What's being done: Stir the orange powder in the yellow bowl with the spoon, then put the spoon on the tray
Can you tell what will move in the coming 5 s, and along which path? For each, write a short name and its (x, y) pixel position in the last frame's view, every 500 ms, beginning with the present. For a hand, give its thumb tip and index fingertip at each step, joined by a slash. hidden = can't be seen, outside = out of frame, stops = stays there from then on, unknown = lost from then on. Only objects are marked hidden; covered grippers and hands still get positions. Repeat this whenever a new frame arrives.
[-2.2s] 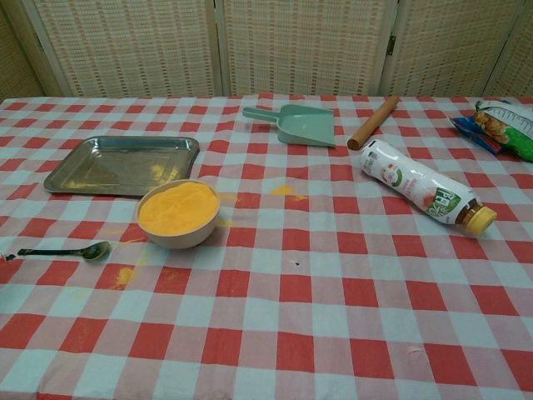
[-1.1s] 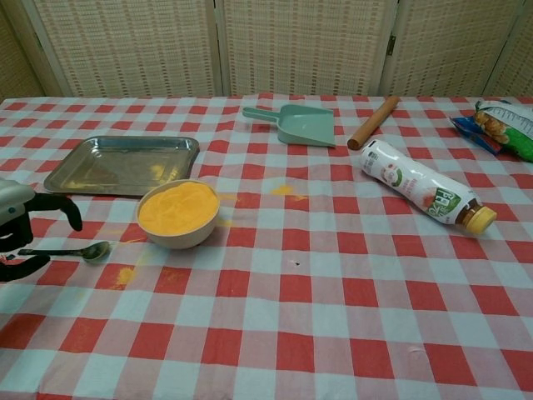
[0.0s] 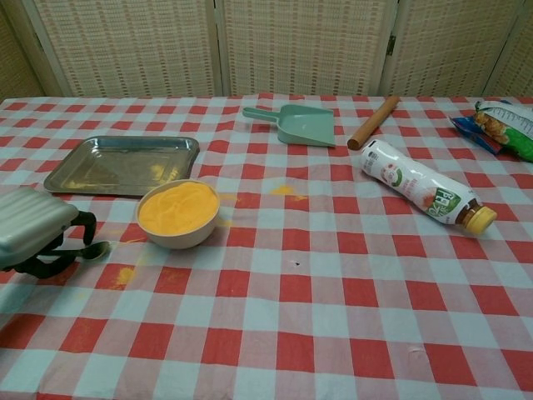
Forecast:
dark spoon: (68, 252) (68, 252) (65, 252) (56, 228) (45, 197) (128, 190) (158, 188) (160, 196) (157, 202) stops
five-fingered robot hand: (74, 256)/(87, 243) (76, 255)/(83, 249) (73, 255)/(79, 250) (64, 231)/(69, 225) (52, 201)/(57, 194) (133, 192)/(138, 186) (160, 192)/(166, 184) (160, 189)/(175, 172) (133, 190)/(148, 172) (113, 198)/(125, 183) (117, 203)/(130, 187)

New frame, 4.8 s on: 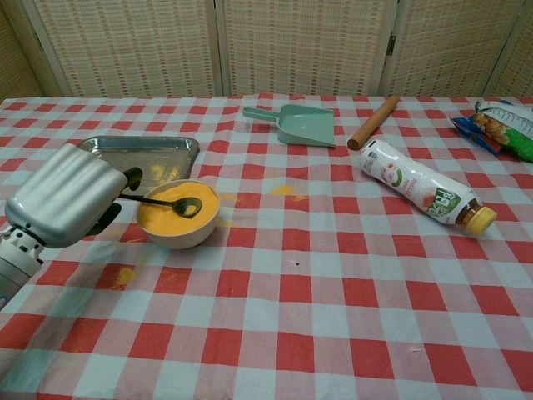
dark spoon: (157, 202) (157, 202) (157, 202) (156, 203) (155, 204) (154, 204) (154, 204) (153, 207) (152, 211) (152, 215) (152, 216)
five-fingered robot hand: (119, 206)/(133, 188) (114, 198)/(124, 186) (112, 199)/(119, 189) (110, 198)/(115, 192) (111, 199)/(117, 191) (111, 200)/(120, 189) (110, 198)/(116, 192) (109, 204)/(113, 198) (110, 215)/(114, 209) (106, 222)/(111, 217) (103, 227)/(111, 216)

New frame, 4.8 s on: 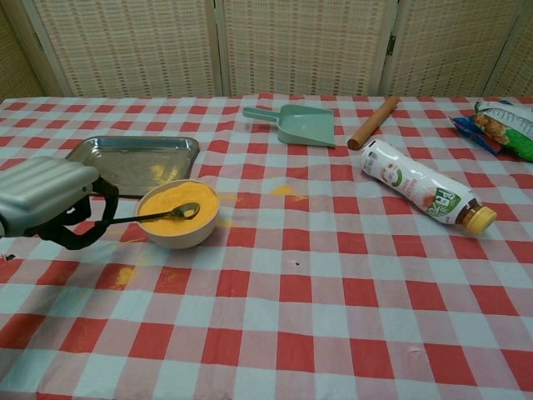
dark spoon: (152, 216) (152, 216) (152, 216) (152, 217) (153, 219) (153, 221) (152, 219) (147, 212) (138, 206) (141, 190) (148, 192)
five-fingered robot hand: (102, 226)/(107, 221) (103, 230)/(119, 209) (103, 230)/(125, 202) (105, 226)/(121, 211) (111, 232)/(124, 220) (116, 232)/(125, 224) (114, 226)/(122, 219) (108, 206)/(113, 201) (102, 192)/(107, 187) (105, 176)/(110, 171) (116, 174)/(121, 170)

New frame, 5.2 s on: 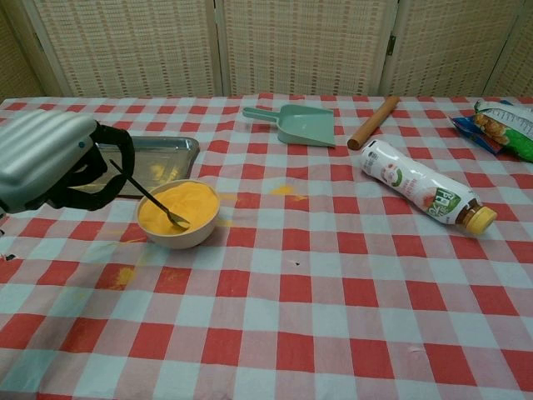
dark spoon: (152, 198) (160, 195) (172, 174) (157, 166) (139, 184) (159, 182) (168, 168) (169, 160) (175, 164) (172, 175) (154, 182)
five-fingered robot hand: (122, 177)/(127, 173) (137, 174)/(142, 171) (151, 150)/(156, 146) (135, 141)/(139, 138) (115, 161)/(120, 158) (141, 156)/(146, 153) (150, 142)/(156, 140) (150, 133)/(156, 131) (156, 139)/(162, 137) (149, 156)/(154, 153) (125, 163)/(131, 161)

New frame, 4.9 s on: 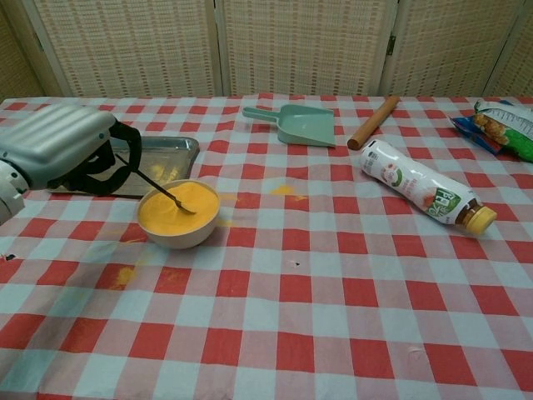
dark spoon: (157, 186) (142, 166) (167, 162) (167, 172) (149, 179) (133, 186) (143, 193) (161, 183) (155, 167) (140, 164) (141, 169)
five-fingered robot hand: (127, 169)/(133, 167) (117, 140)/(123, 138) (143, 134)/(149, 133) (141, 150)/(147, 148) (124, 155)/(129, 153) (108, 160)/(114, 157) (120, 166)/(126, 163) (141, 154)/(147, 153) (135, 140)/(142, 138) (123, 136)/(130, 132) (128, 141)/(134, 136)

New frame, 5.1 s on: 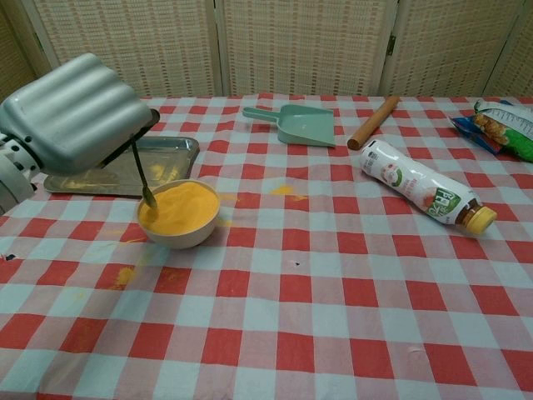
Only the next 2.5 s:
dark spoon: (142, 170) (156, 141) (153, 117) (142, 149) (152, 173) (152, 174)
five-fingered robot hand: (129, 143)/(136, 138) (132, 113)/(140, 110) (124, 98)/(129, 95) (118, 134)/(124, 127) (128, 152)/(137, 121) (132, 145)/(147, 91)

